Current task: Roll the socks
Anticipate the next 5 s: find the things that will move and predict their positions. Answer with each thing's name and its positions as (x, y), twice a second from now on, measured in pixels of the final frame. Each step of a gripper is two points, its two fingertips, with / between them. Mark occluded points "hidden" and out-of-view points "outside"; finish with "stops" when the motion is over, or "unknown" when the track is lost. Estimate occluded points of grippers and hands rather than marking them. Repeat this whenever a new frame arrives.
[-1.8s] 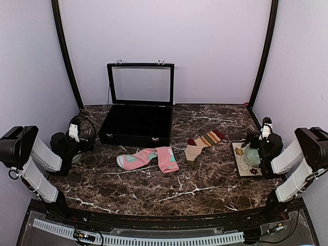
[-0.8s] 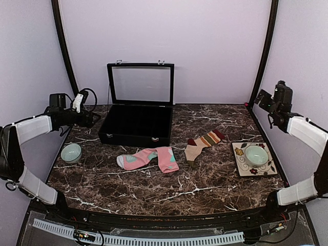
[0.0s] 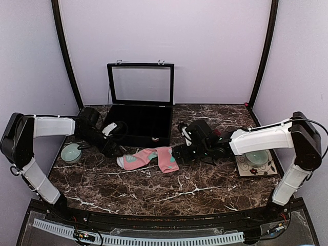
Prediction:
pink patterned sock: (151, 158) (151, 158) (150, 159) (148, 155) (145, 149) (139, 152) (137, 162) (140, 163) (137, 163) (133, 164) (139, 163)
robot's left gripper: (114, 145)/(123, 154) (117, 153)/(123, 162) (122, 156)/(123, 160) (123, 153)/(124, 154) (124, 129)/(124, 130) (119, 126)/(119, 127) (112, 144)/(111, 145) (118, 141)/(118, 142) (115, 141)/(115, 142) (112, 144)/(111, 145) (116, 132)/(116, 133)
robot's right gripper: (173, 154)/(190, 147) (162, 167)/(177, 158) (163, 172)/(177, 164) (167, 172)/(172, 169) (172, 175)/(173, 174) (161, 178)/(162, 178) (163, 185)/(177, 183) (166, 169)/(185, 162) (136, 185)/(155, 172) (162, 185)/(166, 182) (154, 185)/(159, 184)

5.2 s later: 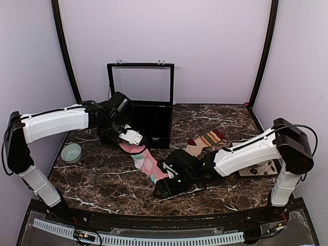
pink patterned sock: (145, 162) (154, 162) (149, 159) (147, 161) (147, 163) (148, 163) (144, 166) (140, 167) stops
robot's left gripper: (126, 131)/(126, 132) (138, 125)/(135, 129) (140, 116)/(136, 125) (130, 122)/(130, 131) (134, 131)/(135, 136) (132, 124)/(134, 134) (133, 133)/(133, 136) (136, 131)/(136, 134) (134, 116)/(137, 135) (122, 132)/(124, 151) (114, 150)/(115, 168)
robot's right gripper: (154, 195)/(168, 191) (173, 187)/(187, 179) (174, 183)/(183, 177) (169, 189)/(174, 185) (165, 198)/(175, 191) (174, 178)/(180, 175) (166, 195)/(169, 192) (148, 202)/(151, 199) (157, 205)/(163, 198) (155, 200)/(158, 188) (145, 204)/(144, 195)

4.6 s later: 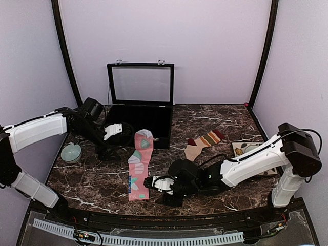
robot's left gripper: (119, 140)/(121, 158) (113, 151)/(115, 168) (113, 156)/(112, 174) (113, 164)/(110, 180) (119, 179)/(114, 194) (126, 186)/(121, 197) (125, 188)/(121, 198) (126, 190)/(125, 192) (123, 189)/(123, 190) stops
robot's right gripper: (156, 202)/(158, 190) (146, 205)/(145, 196) (144, 202)/(144, 196) (136, 191)/(136, 191) (137, 193)/(137, 193) (138, 188)/(138, 188) (138, 188)/(138, 188) (137, 188)/(141, 188) (156, 188)/(168, 172) (147, 183)/(157, 163) (139, 200)/(141, 181)

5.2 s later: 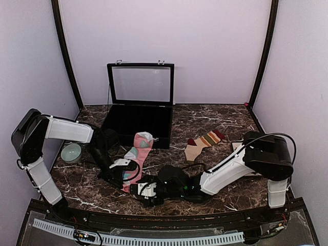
robot's left gripper: (123, 186)/(122, 187) (122, 186)/(121, 188) (124, 181)/(119, 190) (122, 176)/(117, 188) (129, 177)/(125, 189) (126, 178)/(124, 186) (126, 178)/(124, 185) (127, 178)/(125, 190) (126, 183)/(126, 184) (125, 187)/(125, 187) (124, 188)/(124, 189)
robot's right gripper: (136, 200)/(136, 183) (135, 196)/(135, 189) (134, 191)/(134, 190) (137, 184)/(137, 184) (136, 184)/(136, 184) (136, 186)/(136, 186) (135, 186)/(136, 186) (135, 187)/(135, 187) (134, 188)/(135, 187) (136, 172)/(140, 171) (131, 166)/(134, 165)

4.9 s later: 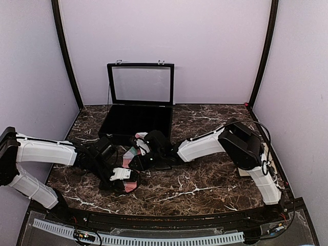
robot's left gripper: (124, 188)/(124, 189) (130, 188)/(129, 189) (128, 189)/(127, 190) (127, 188)/(126, 189) (128, 189)/(128, 189) (127, 188)/(127, 188) (126, 188)/(126, 189) (126, 186)/(126, 189) (123, 171)/(121, 184) (126, 185)/(122, 195) (125, 185)/(123, 191)
robot's right gripper: (130, 165)/(133, 164) (147, 158)/(150, 157) (160, 160)/(174, 150) (160, 166)/(173, 153) (136, 193)/(142, 179) (131, 194)/(134, 184) (130, 189)/(133, 182) (131, 189)/(132, 187) (133, 187)/(133, 187) (133, 184)/(133, 183) (133, 184)/(133, 184)

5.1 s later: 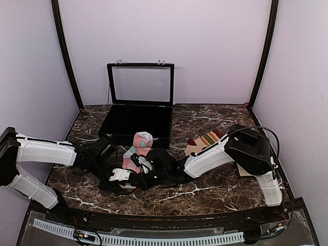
robot's left gripper: (125, 185)/(123, 191) (125, 185)/(124, 191) (127, 186)/(127, 187) (125, 192)/(125, 193) (123, 195)/(122, 196) (122, 195)/(122, 196) (124, 193)/(124, 194) (124, 193)/(123, 194) (123, 193)/(123, 195) (124, 184)/(120, 193) (119, 179)/(116, 190)
robot's right gripper: (133, 184)/(133, 184) (133, 185)/(133, 185) (135, 186)/(137, 185) (152, 183)/(158, 179) (168, 151)/(183, 149) (158, 173)/(172, 158) (134, 206)/(137, 189) (128, 204)/(128, 193) (128, 198)/(129, 192) (130, 195)/(130, 195) (131, 194)/(131, 194)

